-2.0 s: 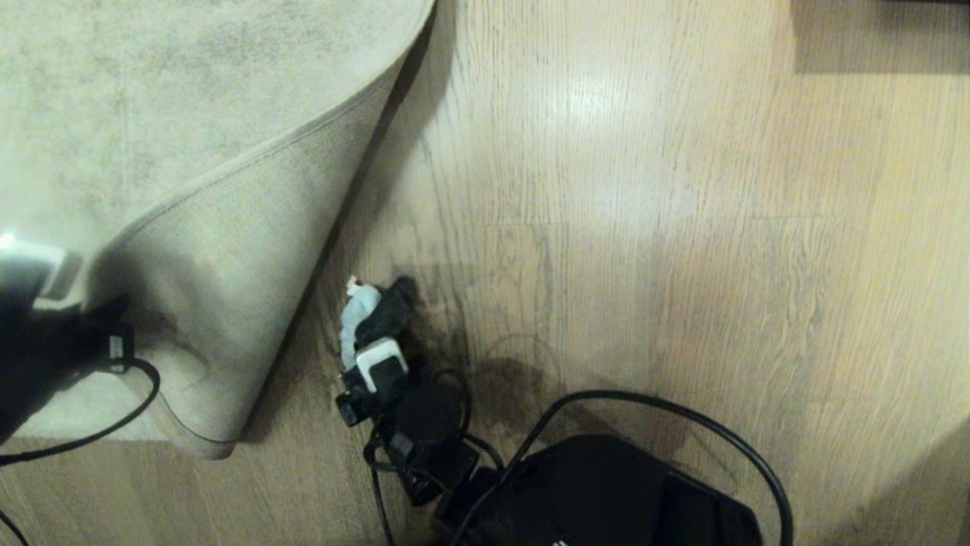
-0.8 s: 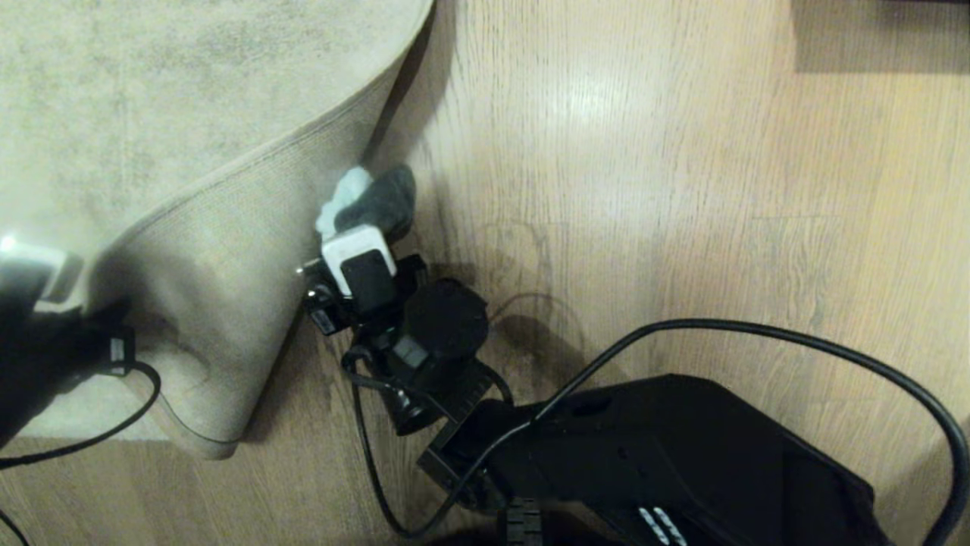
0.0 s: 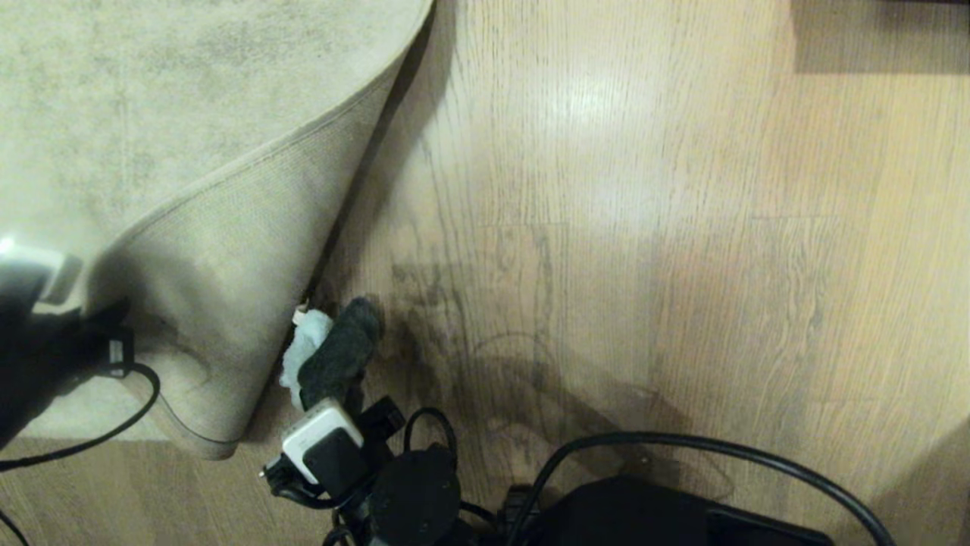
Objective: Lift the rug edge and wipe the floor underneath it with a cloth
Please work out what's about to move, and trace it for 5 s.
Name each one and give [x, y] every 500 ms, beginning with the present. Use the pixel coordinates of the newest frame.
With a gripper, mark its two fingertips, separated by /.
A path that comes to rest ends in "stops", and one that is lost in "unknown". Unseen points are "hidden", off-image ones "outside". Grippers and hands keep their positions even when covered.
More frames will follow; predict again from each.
grey and light blue cloth: [329, 356] [331, 388] [382, 346] [391, 286] [423, 220] [485, 179] [597, 184] [706, 247] [785, 355] [865, 464] [895, 519]
robot's left gripper: [131, 321]/[140, 322] [132, 323]/[140, 324] [132, 324]/[141, 325] [133, 328]/[142, 329] [133, 328]/[141, 329] [129, 323]/[137, 324] [130, 328]/[139, 329] [142, 326]/[150, 327] [143, 330]/[151, 331] stops
robot's right gripper: [304, 388]/[310, 384] [304, 427]/[310, 424] [369, 365]/[374, 363] [397, 288]/[401, 286] [413, 205]/[418, 204] [489, 169]/[494, 168] [604, 170]/[609, 170] [751, 213]/[756, 213] [901, 337]/[908, 336] outside outside

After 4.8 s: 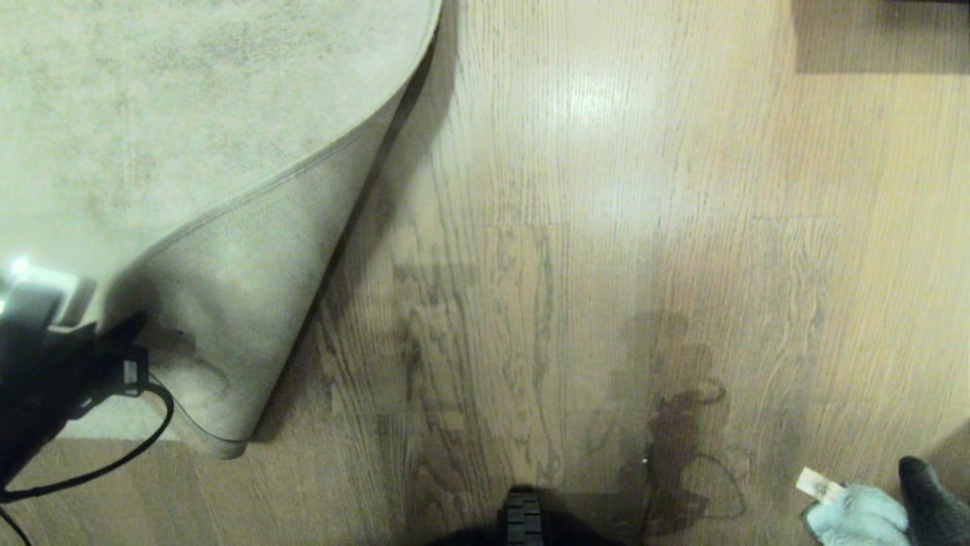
light grey rug: [188, 200] [188, 200] [188, 200] [188, 200] [188, 200] [193, 200] [196, 200] [198, 200] [200, 200] stops
grey and light blue cloth: [894, 522] [897, 515] [911, 510] [925, 503] [934, 502] stops
robot's left gripper: [148, 331]/[157, 332] [148, 332]/[157, 333] [147, 334]/[156, 335] [147, 336]/[156, 338] [149, 336]/[157, 337] [166, 330]/[174, 331] [184, 345]/[192, 345] [188, 342]/[196, 341] [179, 345]/[204, 344] [149, 338]/[218, 335] [113, 319]/[205, 315]

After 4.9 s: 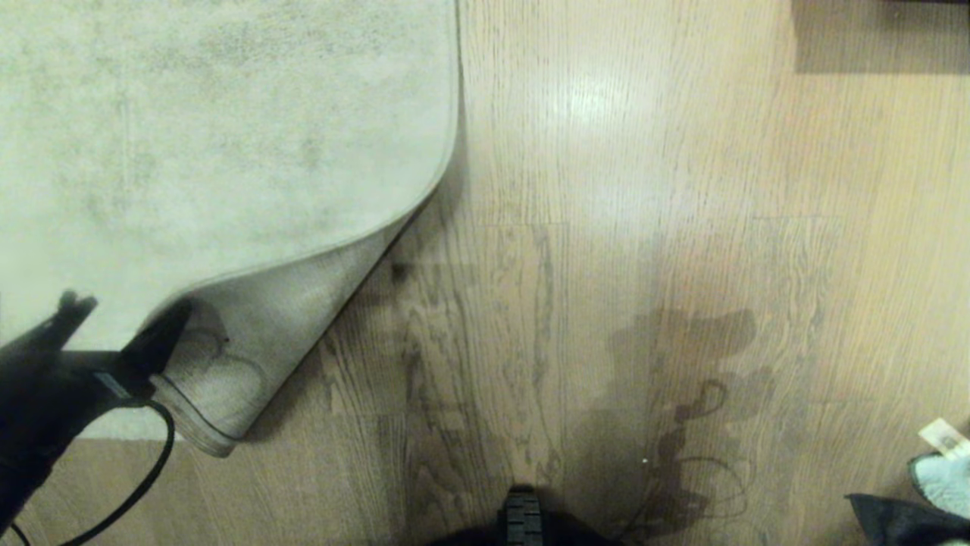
light grey rug: [205, 200] [229, 218] stops
robot's left gripper: [116, 319]/[206, 315] [102, 316]/[203, 314] [116, 339]/[218, 340] [143, 387]/[238, 388] [183, 424]/[248, 428] [331, 483]/[332, 484] [343, 530]/[344, 531] [354, 489]/[356, 490] [393, 408]/[394, 409] [405, 416]/[406, 417] [403, 437]/[405, 438]

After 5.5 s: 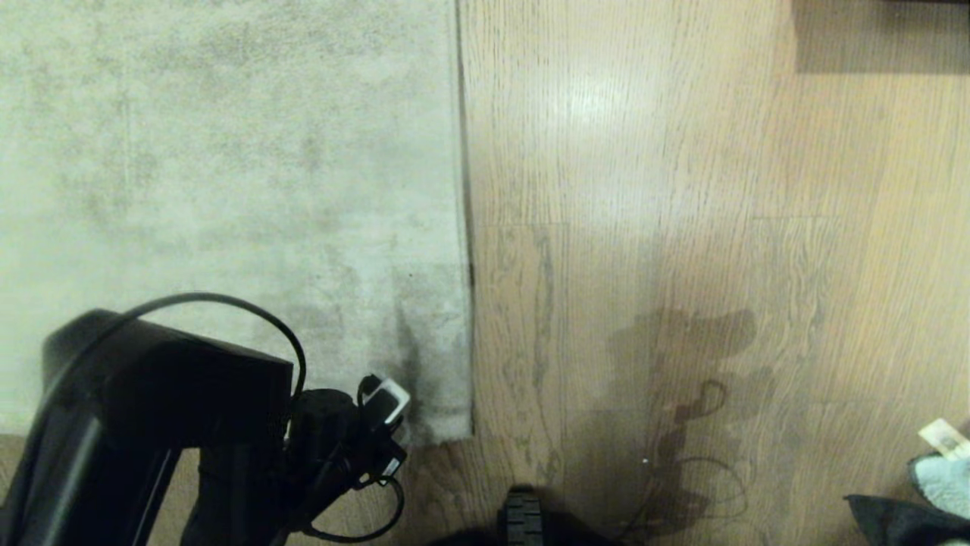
robot's left gripper: [406, 430]/[407, 431] [415, 432]/[416, 433] [397, 369]/[399, 370] [261, 328]/[264, 329] [138, 467]/[141, 467] outside outside stops

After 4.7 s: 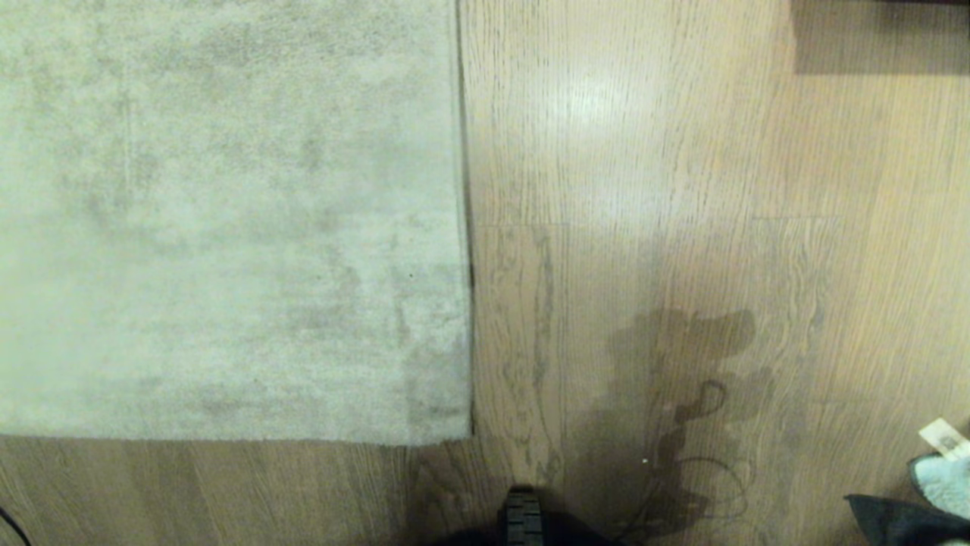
light grey rug: [233, 221] [232, 221] [214, 221] [180, 222] [152, 223] stops
grey and light blue cloth: [934, 502] [934, 502] [932, 502] [932, 502] [931, 502] [931, 502] [932, 502] [936, 501] [935, 501] [925, 499] [910, 458]

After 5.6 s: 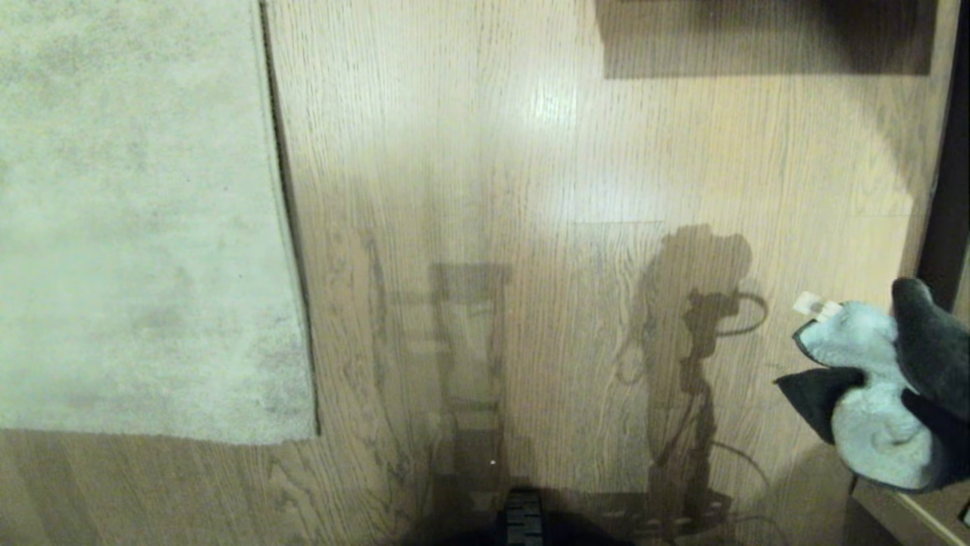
grey and light blue cloth: [888, 385] [846, 343] [818, 289] [790, 278] [772, 278] [771, 273] [764, 265] [743, 256] [731, 250] stops
robot's right gripper: [923, 387]/[929, 385] [860, 347]/[865, 346] [830, 292]/[835, 291] [805, 274]/[810, 273] [782, 282]/[793, 280] [765, 276]/[815, 268] [772, 271]/[837, 257] [801, 304]/[878, 287] [846, 315]/[890, 305] [950, 351]/[952, 351] outside

